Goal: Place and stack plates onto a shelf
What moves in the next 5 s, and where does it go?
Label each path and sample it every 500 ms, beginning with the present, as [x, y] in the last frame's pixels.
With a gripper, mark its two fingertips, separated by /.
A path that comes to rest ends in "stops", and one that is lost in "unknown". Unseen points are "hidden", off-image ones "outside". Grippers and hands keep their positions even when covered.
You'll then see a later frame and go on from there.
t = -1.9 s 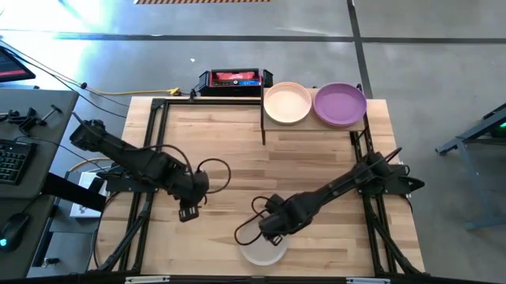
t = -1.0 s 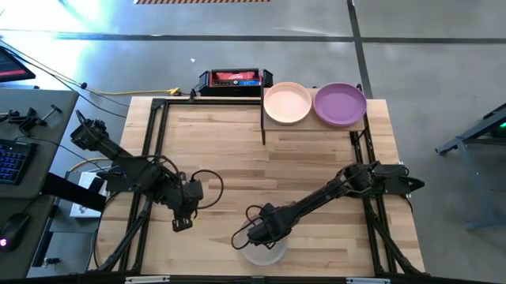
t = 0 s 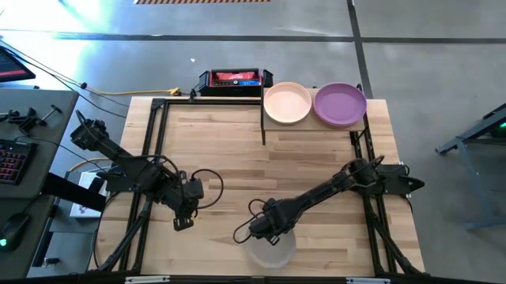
grey plate: [270, 245] [271, 216] [271, 177] [281, 123] [284, 109] [288, 95] [288, 98] [288, 100] stops
robot's left gripper: [192, 203]/[193, 210] [194, 201]/[195, 208] [199, 192]/[201, 198] [203, 182]/[205, 188] [206, 170]/[209, 175] [207, 162]/[211, 167] [207, 162]/[211, 167] [207, 162]/[210, 167] [207, 162]/[211, 167] [211, 162]/[214, 167] [211, 159]/[215, 164]
robot's right gripper: [287, 223]/[287, 223] [286, 200]/[286, 200] [290, 163]/[290, 163] [304, 113]/[304, 113] [308, 88]/[308, 88] [309, 89]/[309, 89] [310, 92]/[310, 92] [307, 94]/[308, 94] [309, 96]/[312, 96] [312, 100]/[316, 99] [309, 108]/[313, 106]

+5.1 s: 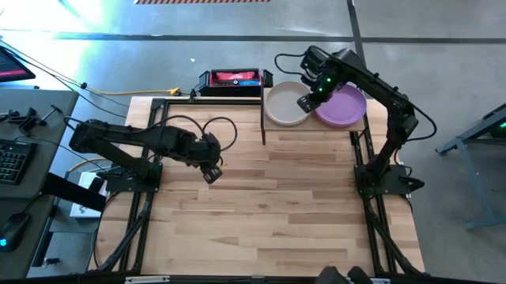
robot's left gripper: [211, 158]/[215, 163] [211, 158]/[215, 163] [211, 158]/[215, 163] [211, 158]/[215, 163] [211, 158]/[215, 163] [211, 158]/[215, 163] [203, 157]/[206, 162] [202, 146]/[205, 151] [200, 142]/[201, 147] [198, 147]/[200, 152] [200, 150]/[201, 156]
robot's right gripper: [310, 107]/[314, 105] [308, 108]/[312, 106] [306, 111]/[310, 109] [305, 103]/[309, 101] [307, 102]/[311, 100] [309, 104]/[313, 101] [313, 98]/[316, 95] [331, 102]/[333, 96] [324, 136]/[324, 132] [318, 142]/[318, 139] [314, 149]/[315, 146]

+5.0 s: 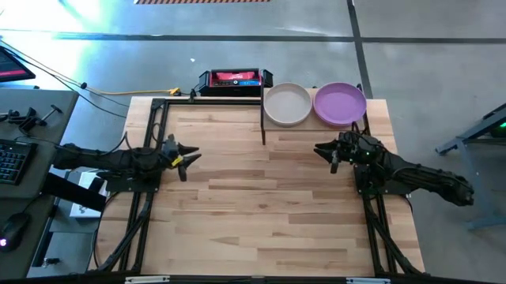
robot's left gripper: [200, 150]/[201, 156] [198, 147]/[200, 152] [202, 163]/[202, 169] [201, 156]/[202, 162] stops

